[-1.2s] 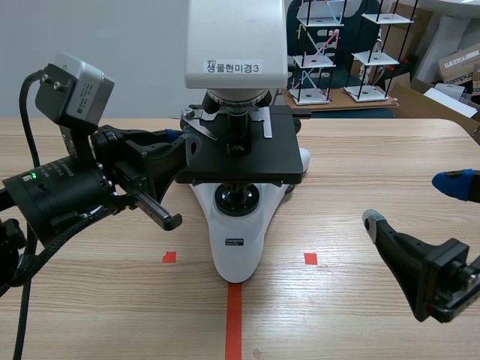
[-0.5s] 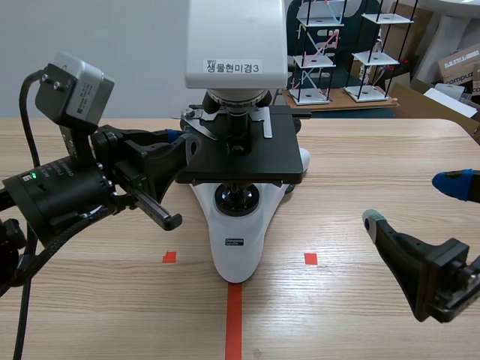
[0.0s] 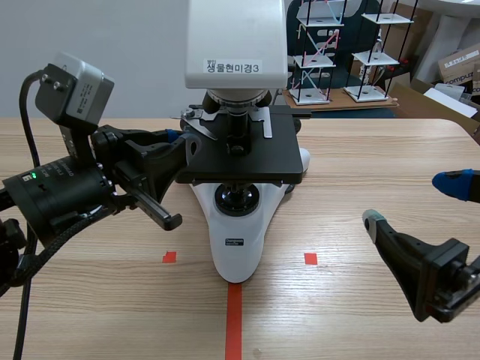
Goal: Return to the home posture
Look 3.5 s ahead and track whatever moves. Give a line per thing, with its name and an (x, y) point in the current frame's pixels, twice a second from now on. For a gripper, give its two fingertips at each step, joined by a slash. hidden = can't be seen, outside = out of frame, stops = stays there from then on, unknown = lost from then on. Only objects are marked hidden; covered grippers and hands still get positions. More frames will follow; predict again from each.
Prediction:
left gripper: (196, 139)/(185, 133) (152, 187)/(119, 162) (108, 236)/(53, 190) (74, 275)/(0, 212) (75, 276)/(0, 212) (75, 274)/(0, 211) (73, 270)/(0, 211) (73, 270)/(0, 211)

